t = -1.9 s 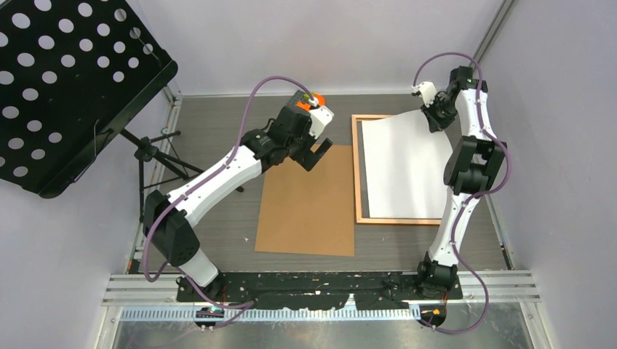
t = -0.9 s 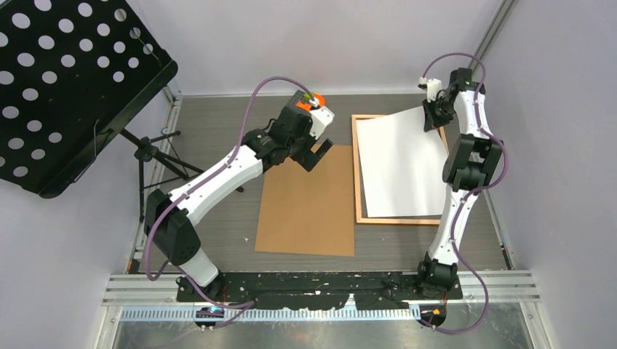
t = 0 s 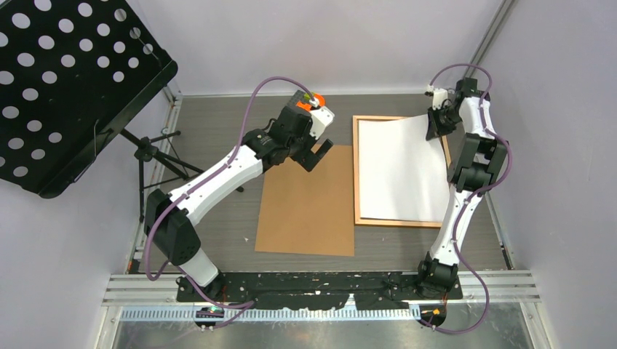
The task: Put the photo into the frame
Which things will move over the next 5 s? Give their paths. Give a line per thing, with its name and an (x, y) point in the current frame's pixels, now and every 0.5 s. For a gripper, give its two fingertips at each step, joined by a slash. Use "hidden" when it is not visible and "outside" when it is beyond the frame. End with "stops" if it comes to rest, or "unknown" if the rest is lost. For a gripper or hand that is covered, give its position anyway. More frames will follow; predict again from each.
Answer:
robot's left gripper: (293, 138)/(315, 158) (294, 136)/(316, 157) (294, 136)/(316, 157) (294, 136)/(316, 157) (294, 136)/(316, 157) (294, 137)/(316, 157) (289, 145)/(310, 165) (260, 158)/(282, 176) (250, 176)/(273, 190) (249, 183)/(272, 195) (250, 187)/(273, 197)
robot's right gripper: (427, 139)/(427, 139) (426, 136)/(427, 136) (426, 136)/(427, 136) (425, 138)/(426, 138) (424, 138)/(431, 136) (420, 141)/(440, 135) (427, 132)/(450, 125) (387, 147)/(408, 135) (334, 178)/(348, 163) (335, 192)/(350, 181) (344, 195)/(363, 184)

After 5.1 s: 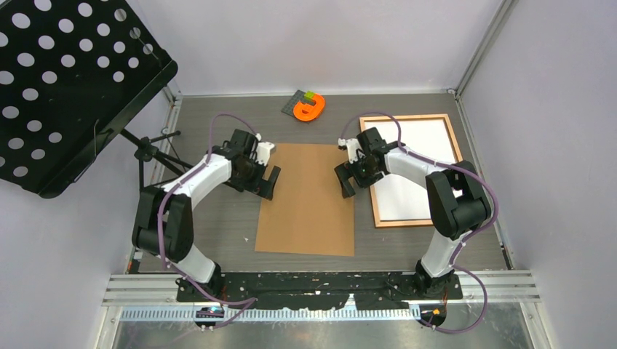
brown backing board: (308, 199) (308, 199) (308, 199) (308, 198) (308, 197) (308, 197) (310, 191) (312, 184) (317, 181) (320, 180) (322, 179)
robot's left gripper: (249, 188)/(271, 197) (250, 192)/(272, 199) (256, 197)/(277, 202) (263, 197)/(283, 198) (265, 197)/(283, 195) (265, 197)/(282, 195) (266, 182)/(281, 184) (289, 172)/(299, 181) (295, 166)/(310, 170) (305, 167)/(321, 171) (309, 160)/(320, 163)
robot's right gripper: (345, 196)/(365, 185) (345, 197)/(365, 187) (344, 197)/(364, 187) (336, 195)/(354, 187) (336, 193)/(354, 187) (337, 192)/(354, 187) (337, 191)/(354, 187) (335, 191)/(349, 187) stops

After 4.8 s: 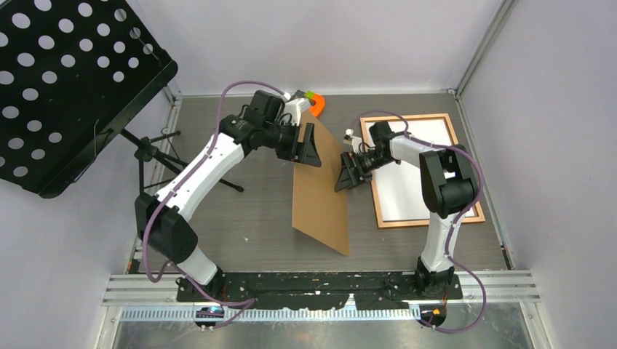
brown backing board: (322, 179) (321, 177) (317, 176) (306, 175) (295, 174) (293, 167) (289, 162) (286, 162) (293, 162) (301, 164) (306, 167)
robot's left gripper: (306, 161)/(321, 164) (314, 161)/(317, 162) (307, 160)/(308, 160) (280, 147)/(280, 148) (284, 150)/(285, 150) (300, 161)/(301, 161) (287, 142)/(287, 142) (288, 139)/(291, 140) (293, 149)/(302, 151) (296, 153)/(312, 157) (294, 152)/(315, 158)
robot's right gripper: (335, 190)/(347, 187) (340, 184)/(351, 181) (340, 184)/(351, 182) (335, 169)/(345, 168) (322, 152)/(331, 152) (321, 148)/(329, 149) (323, 152)/(331, 153) (318, 145)/(325, 147) (304, 131)/(311, 135) (308, 129)/(315, 133) (312, 136)/(324, 138)

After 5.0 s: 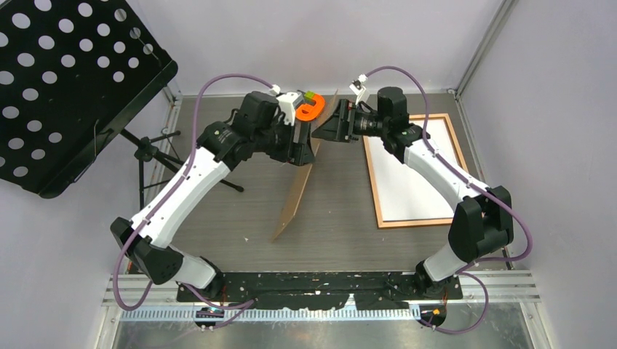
brown backing board: (306, 167) (307, 182) (295, 189) (322, 179) (346, 183) (370, 187) (378, 191) (379, 194) (382, 194) (387, 192) (405, 183)
robot's left gripper: (295, 152)/(315, 158) (289, 149)/(314, 158) (266, 156)/(291, 161) (263, 163)/(286, 166) (267, 158)/(290, 161) (300, 177)/(320, 179) (324, 193)/(344, 191) (329, 196)/(349, 192) (331, 196)/(350, 192) stops
robot's right gripper: (312, 135)/(324, 137) (315, 147)/(330, 150) (323, 161)/(324, 162) (352, 149)/(353, 149) (401, 154)/(402, 154) (417, 162)/(418, 163) (414, 167)/(415, 168) (413, 170)/(414, 170) (413, 172)/(417, 173) (404, 176)/(407, 178) (411, 176)/(411, 177)

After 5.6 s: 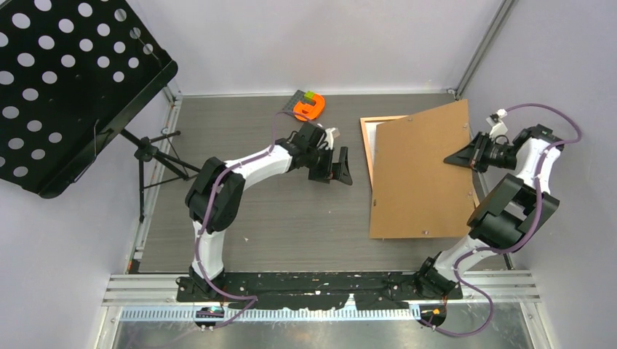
white photo sheet: (417, 170) (421, 169) (423, 169) (424, 168) (425, 168) (417, 170) (393, 180) (386, 183) (379, 186) (374, 189) (375, 189)
wooden picture frame: (417, 170) (421, 169) (423, 169) (424, 168) (425, 168) (417, 170) (393, 180) (386, 183) (379, 186) (374, 189) (375, 189)
brown backing board: (425, 173) (435, 173) (440, 174) (441, 176) (442, 177) (439, 176) (425, 174) (411, 173) (398, 172) (385, 172) (377, 177)
robot's left gripper: (330, 182)/(352, 182) (347, 175)/(370, 177) (355, 171)/(379, 174) (365, 177)/(388, 185) (366, 178)/(388, 189) (366, 183)/(382, 191) (337, 187)/(338, 187) (314, 186)/(315, 186) (316, 190)/(316, 189) (322, 195)/(322, 195) (322, 195)/(322, 195)
robot's right gripper: (446, 160)/(446, 161) (463, 160)/(463, 161) (465, 165)/(466, 165) (468, 166)/(468, 167) (469, 166)/(469, 166) (468, 163)/(469, 164) (447, 163)/(447, 163) (423, 160)/(423, 161) (416, 156)/(416, 157) (410, 160)/(410, 160) (403, 167)/(403, 168)

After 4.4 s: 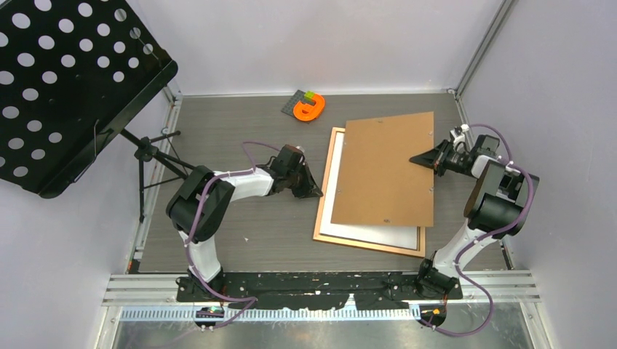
brown backing board: (387, 171) (377, 176) (376, 179) (375, 183) (375, 185) (375, 187) stops
robot's left gripper: (321, 195)/(322, 194) (322, 195)/(322, 195) (322, 195)/(322, 195) (322, 195)/(322, 195) (322, 195)/(322, 195) (322, 195)/(322, 195) (322, 195)/(322, 195) (322, 195)/(322, 195) (322, 195)/(322, 195) (322, 195)/(323, 195) (307, 196)/(330, 191)
robot's right gripper: (410, 160)/(411, 160) (404, 166)/(404, 167) (402, 170)/(402, 171) (401, 175)/(402, 175) (402, 177)/(402, 177) (401, 178)/(401, 179) (397, 180)/(404, 188) (403, 178)/(417, 185) (405, 183)/(422, 188) (405, 183)/(423, 186) (416, 177)/(434, 177)

